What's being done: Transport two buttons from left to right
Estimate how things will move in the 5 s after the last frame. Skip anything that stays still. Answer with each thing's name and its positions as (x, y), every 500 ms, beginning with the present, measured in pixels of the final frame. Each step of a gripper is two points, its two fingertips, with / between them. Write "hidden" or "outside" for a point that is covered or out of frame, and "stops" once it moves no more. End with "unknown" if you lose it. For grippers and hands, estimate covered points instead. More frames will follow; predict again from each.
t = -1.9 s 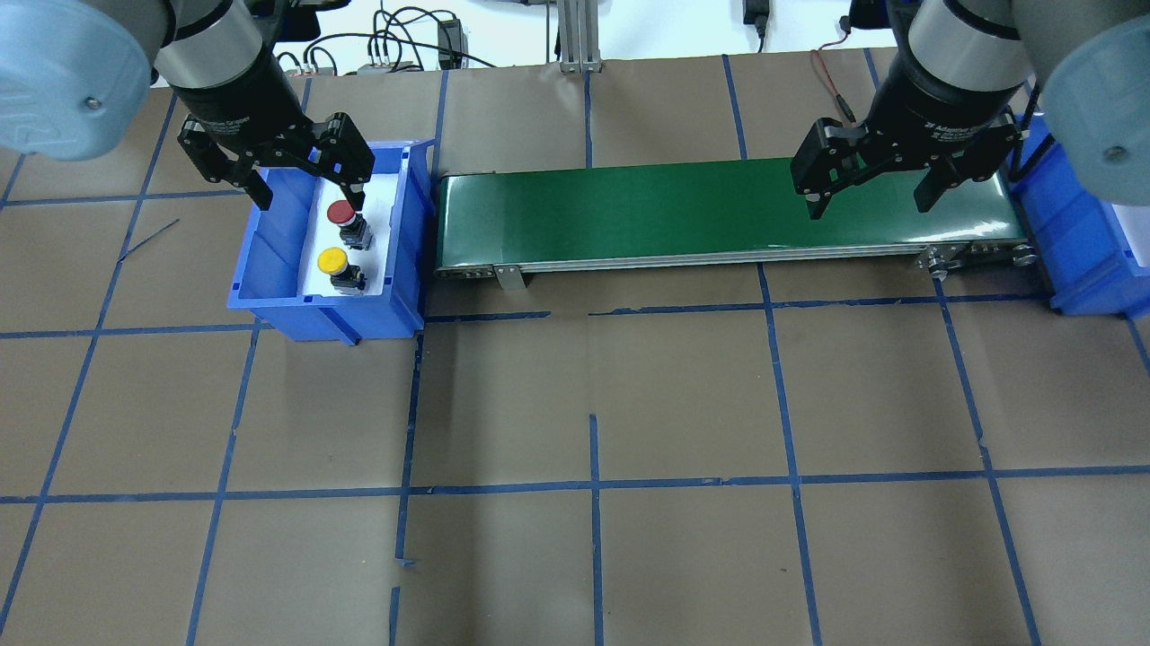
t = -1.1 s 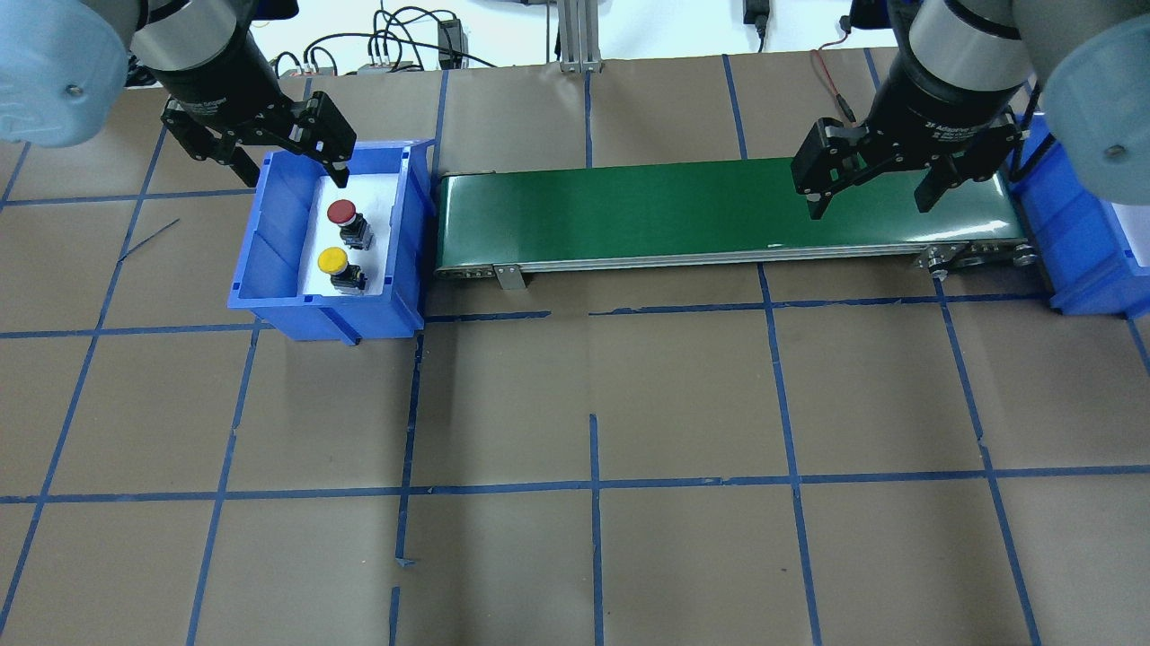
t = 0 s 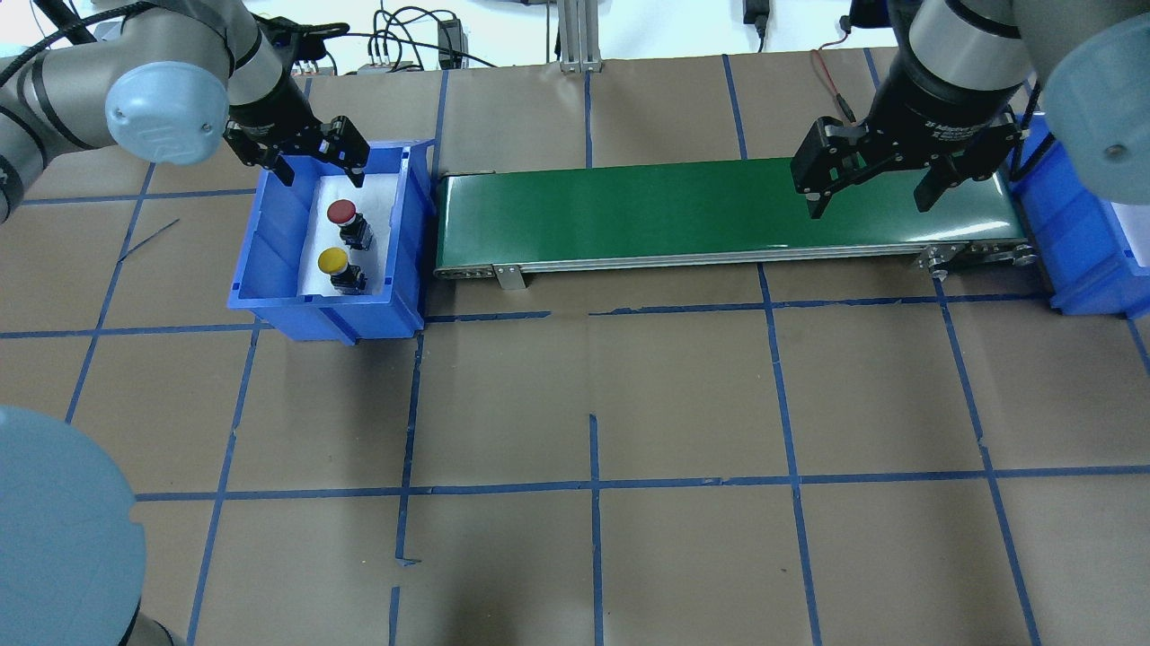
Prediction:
red push button: (349, 222) (349, 222) (349, 222) (348, 221) (347, 219) (346, 217) (321, 173) (349, 126) (449, 139) (504, 172) (505, 188)
robot's left gripper: (292, 179)/(357, 180) (302, 189)/(364, 190) (307, 199)/(366, 199) (311, 202)/(368, 203) (319, 215)/(370, 213) (328, 206)/(355, 204) (304, 167)/(333, 164) (314, 112)/(349, 105) (438, 125)/(470, 113) (490, 168)/(518, 157) (487, 181)/(515, 171)

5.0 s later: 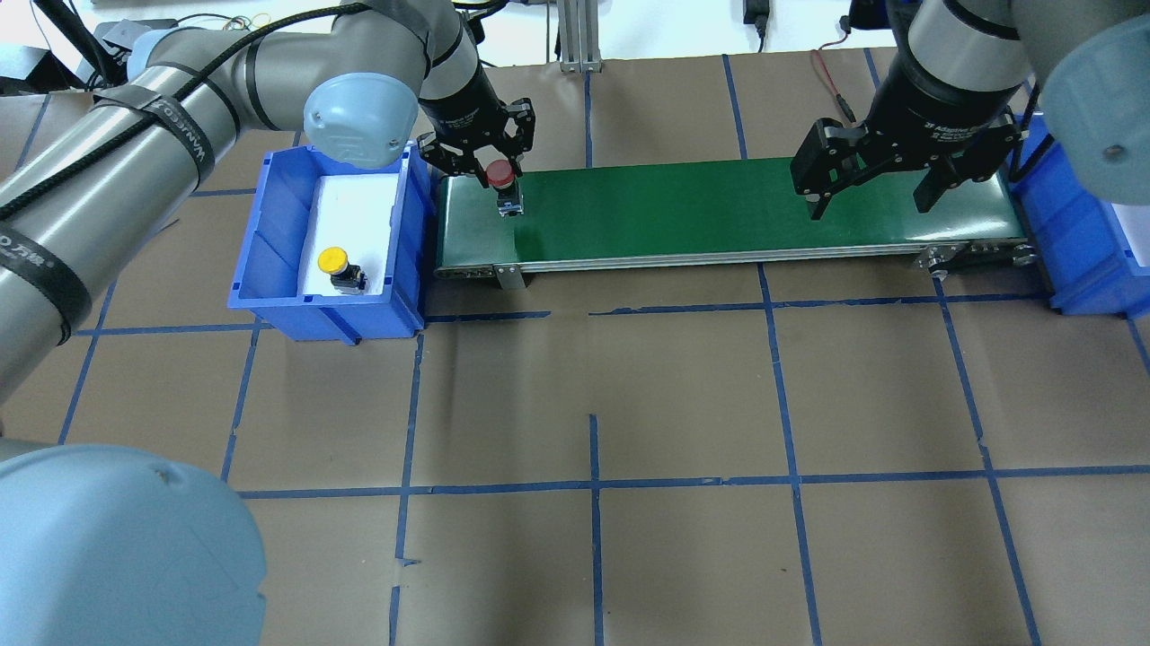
red push button: (505, 188) (500, 188) (501, 188) (509, 188) (515, 190) (523, 190) (533, 189) (543, 188) (553, 188) (564, 188) (573, 187)
robot's left gripper: (487, 181)/(515, 171) (482, 182)/(510, 173) (483, 180)/(511, 172) (482, 180)/(512, 170) (460, 169)/(523, 149) (357, 130)/(425, 113) (262, 157)/(331, 146) (273, 211)/(340, 202) (293, 249)/(353, 241) (304, 274)/(363, 266) (309, 269)/(360, 262)

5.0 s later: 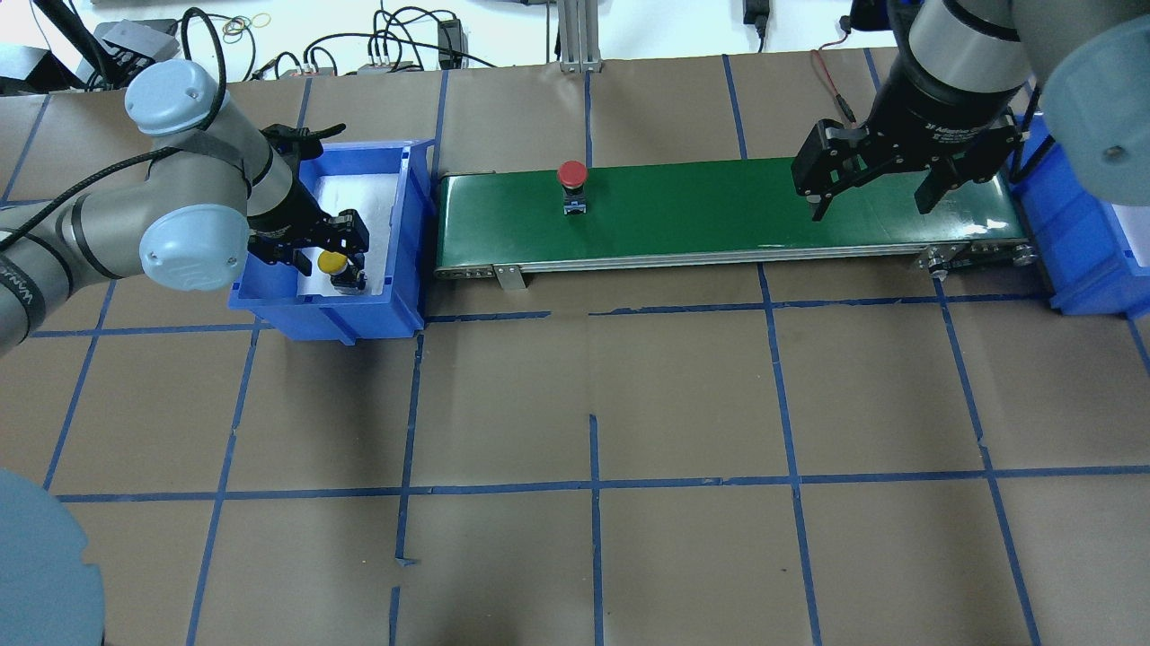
red push button: (573, 187) (584, 187) (594, 187) (604, 187) (614, 186) (625, 185) (635, 185) (645, 184) (656, 183) (667, 183) (676, 183)
yellow push button: (340, 269) (332, 242) (325, 215) (328, 183) (392, 172) (442, 176) (461, 176) (468, 172) (476, 175) (487, 184) (550, 196)
robot's left gripper: (309, 269)/(360, 262) (319, 260)/(349, 256) (308, 232)/(337, 229) (305, 174)/(337, 169) (371, 159)/(404, 153) (431, 173)/(462, 168) (442, 171)/(472, 166) (448, 163)/(477, 157) (460, 166)/(488, 160) (463, 168)/(493, 162) (444, 169)/(508, 154)
robot's right gripper: (817, 213)/(915, 207) (816, 213)/(915, 207) (817, 212)/(915, 206) (817, 212)/(915, 206) (816, 212)/(913, 206) (813, 210)/(911, 204) (814, 209)/(912, 203) (816, 210)/(912, 202) (818, 210)/(914, 201) (820, 213)/(914, 198) (860, 168)/(953, 156)

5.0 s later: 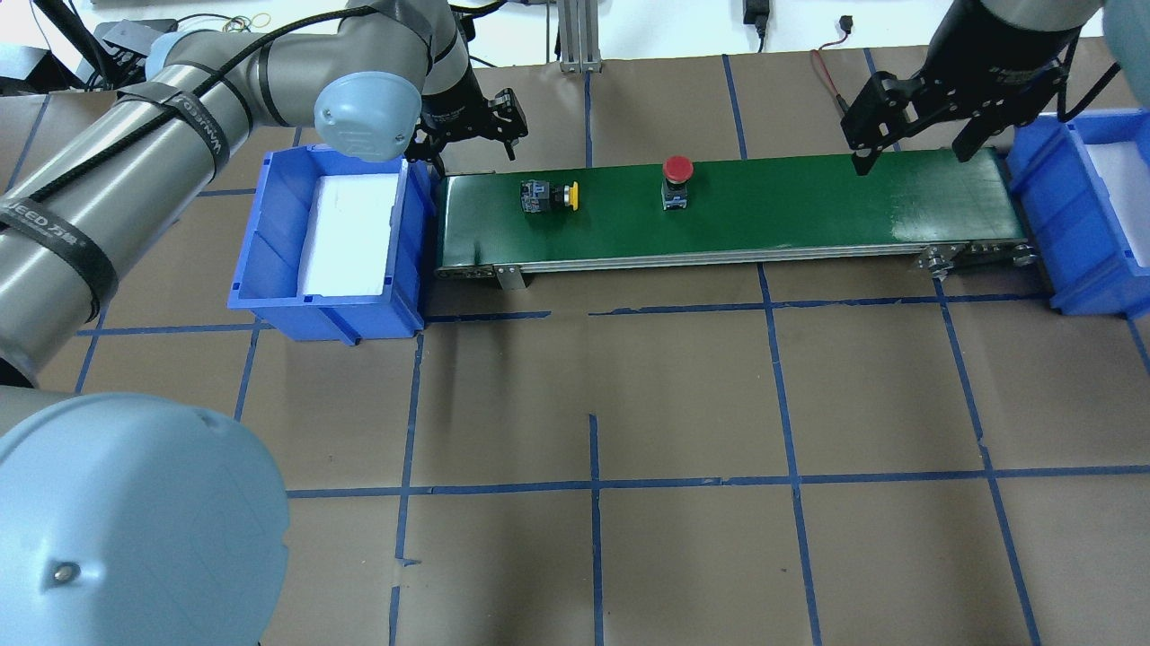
red push button: (676, 183) (687, 183) (696, 183) (706, 181) (716, 181) (726, 181) (737, 181) (747, 180) (757, 179) (768, 178) (778, 178)
yellow push button: (550, 196) (558, 196) (567, 194) (576, 194) (587, 194) (595, 194) (606, 192) (616, 192) (626, 192) (636, 191) (646, 190)
robot's left gripper: (444, 169)/(508, 154) (431, 153)/(497, 140) (366, 149)/(441, 140) (294, 169)/(375, 158) (236, 182)/(324, 166) (235, 182)/(322, 164) (253, 187)/(338, 167) (239, 187)/(325, 171) (217, 189)/(303, 174) stops
robot's right gripper: (858, 170)/(951, 158) (934, 108)/(1018, 98) (961, 131)/(1030, 123) (960, 158)/(1022, 145) (971, 182)/(1007, 148) (978, 188)/(984, 139) (986, 194)/(974, 137) stops

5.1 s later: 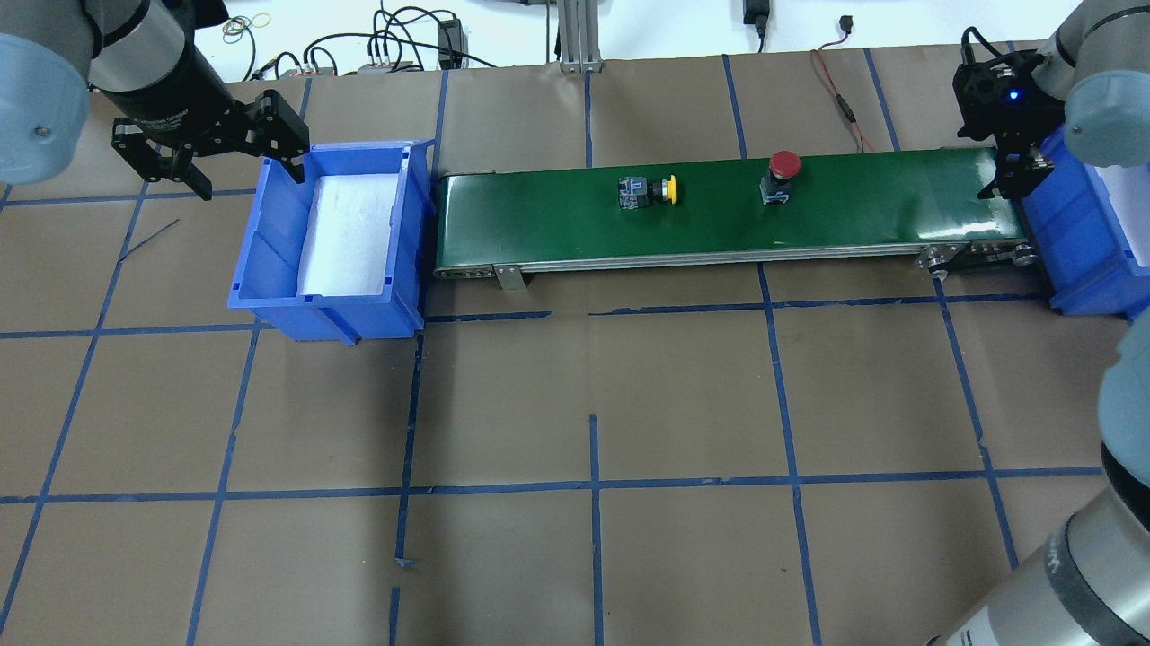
red push button: (780, 178) (789, 178) (801, 177) (811, 176) (822, 176) (831, 175) (842, 174) (852, 174) (862, 172) (869, 172) (879, 172)
yellow push button: (649, 190) (658, 190) (668, 190) (678, 188) (689, 188) (699, 188) (709, 188) (718, 187) (729, 187) (736, 186) (746, 185)
robot's right gripper: (984, 194)/(967, 137) (972, 190)/(959, 133) (942, 189)/(930, 132) (933, 196)/(919, 141) (932, 202)/(916, 148) (931, 202)/(915, 147) (912, 200)/(899, 145) (888, 197)/(877, 142) stops

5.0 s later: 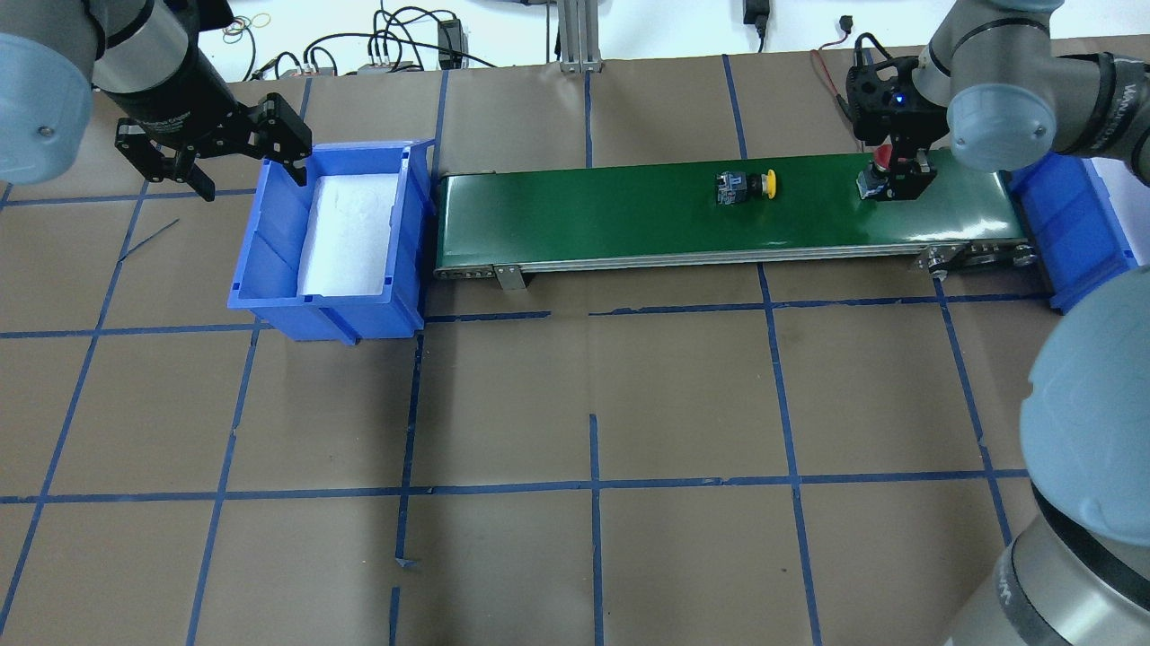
red push button: (879, 172) (888, 172) (916, 140) (1060, 106) hidden (1148, 196) (1145, 207) stops
yellow push button: (746, 185) (757, 185) (766, 185) (774, 183) (784, 183) (795, 183) (804, 183) (814, 182) (823, 181) (832, 181) (839, 179)
robot's right gripper: (884, 198)/(874, 145) (894, 187)/(888, 161) (918, 157)/(913, 131) (1063, 124)/(1060, 96) outside outside outside outside outside (1143, 173)/(1113, 115) (1006, 156)/(984, 100)

